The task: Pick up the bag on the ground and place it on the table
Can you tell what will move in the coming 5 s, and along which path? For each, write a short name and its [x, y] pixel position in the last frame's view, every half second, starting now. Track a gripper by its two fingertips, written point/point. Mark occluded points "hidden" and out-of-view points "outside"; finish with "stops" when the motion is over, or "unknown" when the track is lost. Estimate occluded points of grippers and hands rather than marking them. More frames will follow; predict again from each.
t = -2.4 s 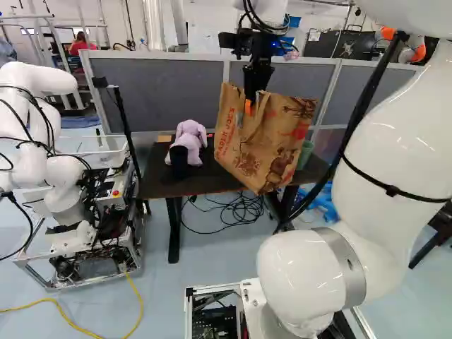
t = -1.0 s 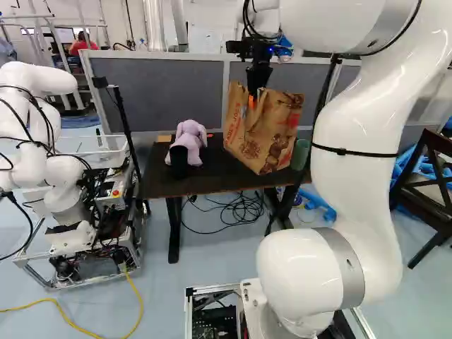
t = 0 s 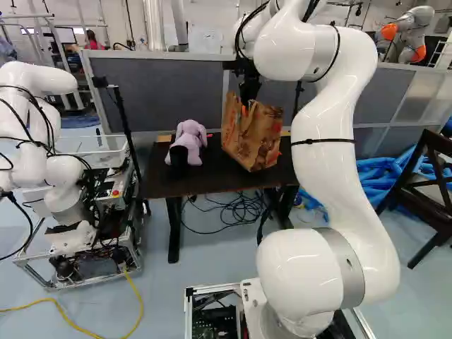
brown paper bag: [251, 133] [247, 135] [246, 138] stops
robot's right gripper: [245, 116]/[246, 116] [242, 119]/[243, 119] [242, 123]/[242, 123] [237, 124]/[247, 122] [232, 122]/[252, 118] [233, 117]/[253, 113] [234, 111]/[254, 107] [235, 106]/[257, 103] [237, 100]/[260, 97] [240, 96]/[264, 93] [240, 96]/[264, 93]

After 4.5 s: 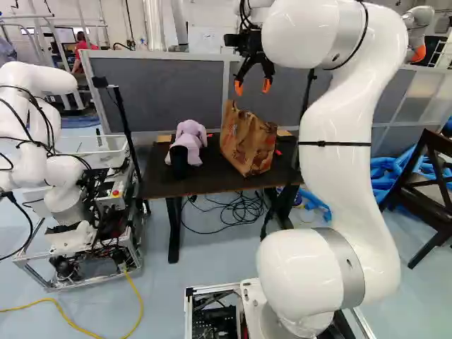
brown paper bag: [247, 141] [247, 141] [247, 140] [245, 134] [242, 128] [241, 124] stops
robot's right gripper: [240, 96]/[264, 93] [240, 96]/[264, 93] [240, 96]/[264, 93] [240, 96]/[264, 93] [240, 96]/[264, 93] [240, 96]/[264, 93] [240, 96]/[264, 93] [240, 97]/[264, 94] [239, 100]/[263, 97] [237, 106]/[261, 101] [235, 112]/[259, 107]

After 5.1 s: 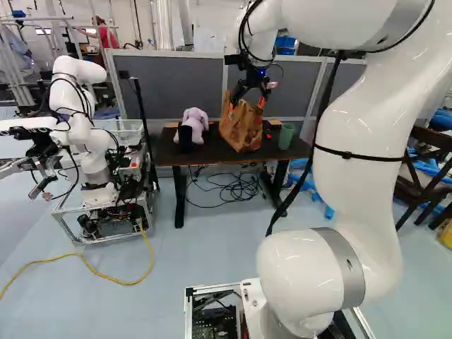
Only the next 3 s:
robot's right gripper: [234, 114]/[259, 108] [232, 121]/[257, 115] [231, 129]/[257, 123] [231, 136]/[258, 131] [232, 142]/[260, 139] [232, 147]/[262, 145] [233, 150]/[263, 149]

